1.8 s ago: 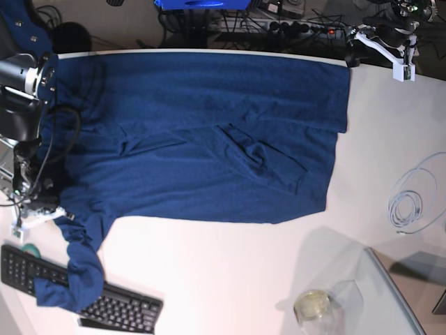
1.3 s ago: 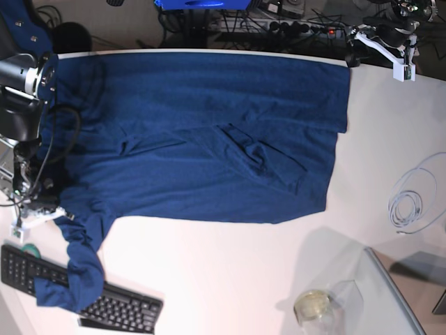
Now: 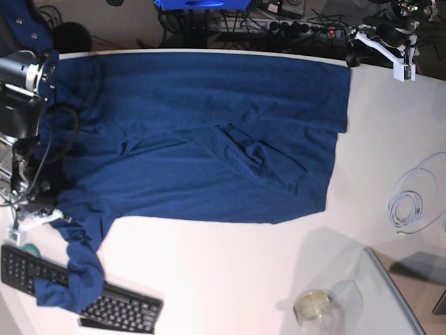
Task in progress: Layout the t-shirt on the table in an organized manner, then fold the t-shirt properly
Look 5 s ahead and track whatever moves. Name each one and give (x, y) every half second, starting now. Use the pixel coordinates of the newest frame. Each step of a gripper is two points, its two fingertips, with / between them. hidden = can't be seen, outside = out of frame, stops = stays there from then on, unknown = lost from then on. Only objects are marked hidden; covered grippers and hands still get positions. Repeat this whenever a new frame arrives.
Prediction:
robot's left gripper: (381, 63)/(350, 63) (381, 62)/(350, 63) (382, 62)/(350, 63) (384, 81)/(350, 78) (321, 101)/(287, 92) (320, 85)/(288, 77) (328, 93)/(294, 84) (335, 169)/(302, 160) (345, 156)/(313, 147) (344, 152)/(313, 143) (333, 187)/(303, 181)
robot's right gripper: (44, 223)/(44, 222) (43, 221)/(43, 221) (40, 219)/(39, 219) (48, 223)/(38, 217) (45, 171)/(45, 171) (33, 134)/(33, 134) (25, 148)/(25, 148) (28, 216)/(12, 206) (53, 210)/(35, 203) (43, 206)/(43, 206) (41, 217)/(41, 217)

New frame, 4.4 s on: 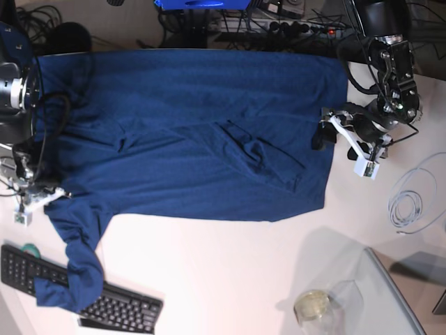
dark blue long-sleeved t-shirt: (180, 140) (180, 140) (180, 140) (180, 140) (179, 137) (178, 132) (177, 131) (177, 131) (177, 131) (177, 131) (178, 135)
robot's left gripper: (346, 155)/(314, 146) (342, 181)/(311, 174) (322, 199)/(294, 202) (311, 189)/(310, 189) (315, 177)/(314, 176) (323, 148)/(322, 147) (333, 147)/(313, 142) (354, 168)/(333, 167) (341, 170)/(317, 171) (319, 175)/(318, 175) (322, 203)/(322, 204)
robot's right gripper: (47, 205)/(42, 203) (43, 212)/(42, 212) (42, 215)/(41, 215) (42, 215)/(41, 215) (42, 215)/(41, 214) (42, 215)/(42, 215) (46, 215)/(45, 214) (46, 215)/(45, 215) (46, 215)/(45, 215) (46, 215)/(45, 215) (44, 224)/(43, 224)

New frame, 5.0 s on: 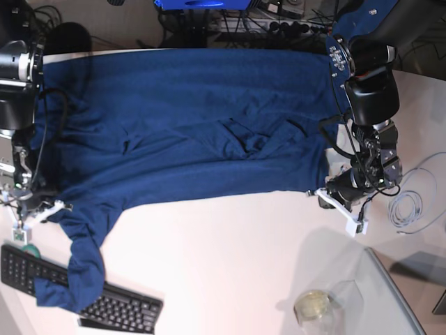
dark blue long-sleeved t-shirt: (178, 135) (181, 142) (181, 142) (180, 141) (178, 134) (177, 129) (175, 125) (174, 121) stops
robot's left gripper: (322, 203)/(322, 204) (331, 232)/(330, 232) (341, 236)/(340, 236) (334, 209)/(334, 209) (341, 173)/(340, 173) (342, 157)/(341, 157) (353, 151)/(352, 151) (345, 128)/(345, 128) (335, 121)/(334, 121) (337, 124)/(336, 124) (360, 145)/(353, 144)
robot's right gripper: (44, 224)/(43, 224) (48, 232)/(48, 232) (48, 228)/(48, 228) (50, 220)/(49, 220) (42, 204)/(42, 204) (44, 196)/(43, 195) (36, 183)/(35, 182) (38, 158)/(38, 158) (42, 151)/(41, 151) (46, 152)/(37, 151) (14, 166)/(14, 166)

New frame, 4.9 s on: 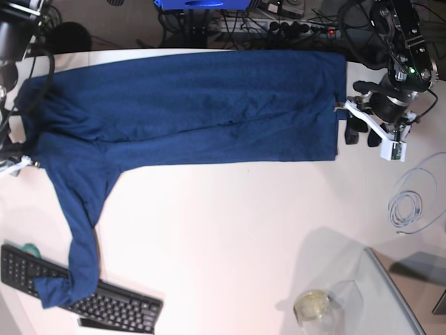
robot's left gripper: (366, 143)/(347, 141) (340, 132)/(340, 132) (350, 139)/(350, 139) (365, 118)/(365, 118) (384, 103)/(384, 103) (383, 105)/(383, 105) (384, 107)/(384, 107) (383, 104)/(383, 104) stops
robot's right gripper: (16, 175)/(5, 170) (25, 160)/(24, 160) (8, 174)/(7, 173) (70, 225)/(48, 221) (67, 211)/(62, 211) (91, 212)/(91, 212) (91, 212)/(83, 213) (94, 201)/(71, 201) (79, 201)/(79, 201) (94, 195)/(93, 196) (113, 144)/(112, 144)

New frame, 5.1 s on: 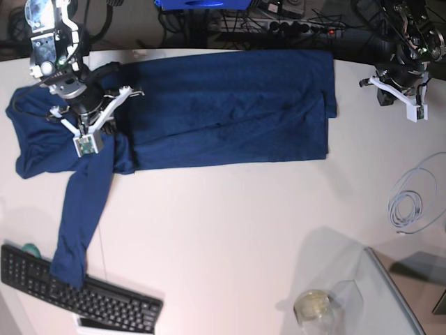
dark blue long-sleeved t-shirt: (167, 119) (167, 119) (167, 119) (167, 119) (167, 118) (172, 115) (175, 114) stops
robot's left gripper: (382, 102)/(382, 102) (382, 102)/(381, 102) (383, 99)/(382, 99) (381, 99)/(381, 99) (381, 97)/(381, 97) (385, 95)/(385, 95) (386, 89)/(385, 89) (389, 85)/(389, 85) (392, 83)/(392, 83) (409, 68)/(409, 68) (405, 65)/(405, 65)
robot's right gripper: (114, 136)/(113, 136) (121, 154)/(103, 157) (77, 219)/(63, 215) (70, 208)/(56, 204) (67, 204)/(66, 203) (105, 198)/(104, 198) (204, 157)/(203, 158) (248, 121)/(247, 122) (234, 134)/(215, 145) (197, 150)/(178, 154) (185, 160)/(167, 162)

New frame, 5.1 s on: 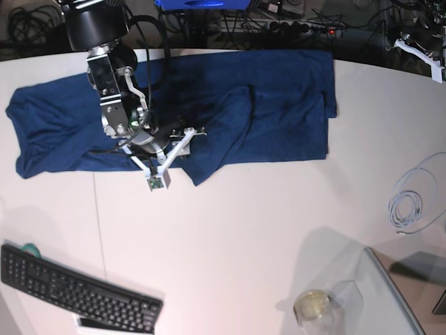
dark blue long-sleeved t-shirt: (176, 113) (176, 113) (176, 112) (176, 112) (176, 112) (176, 112) (176, 112) (176, 113) (185, 114) (210, 113) (213, 113)
robot's left gripper: (405, 64)/(405, 64) (405, 65)/(405, 65) (406, 69)/(406, 69) (406, 69)/(406, 69) (391, 73)/(391, 73) (390, 84)/(359, 84) (346, 101)/(319, 102) (319, 118)/(302, 120) (333, 126)/(331, 126) (366, 126)/(364, 126) (313, 117)/(311, 116)
robot's right gripper: (185, 159)/(167, 161) (200, 164)/(197, 165) (278, 127)/(277, 128) (332, 104)/(330, 106) (338, 101)/(322, 124) (219, 146)/(194, 157) (174, 136)/(149, 142) (164, 141)/(137, 146) (83, 150)/(59, 147) (78, 148)/(54, 145) (78, 148)/(54, 145)

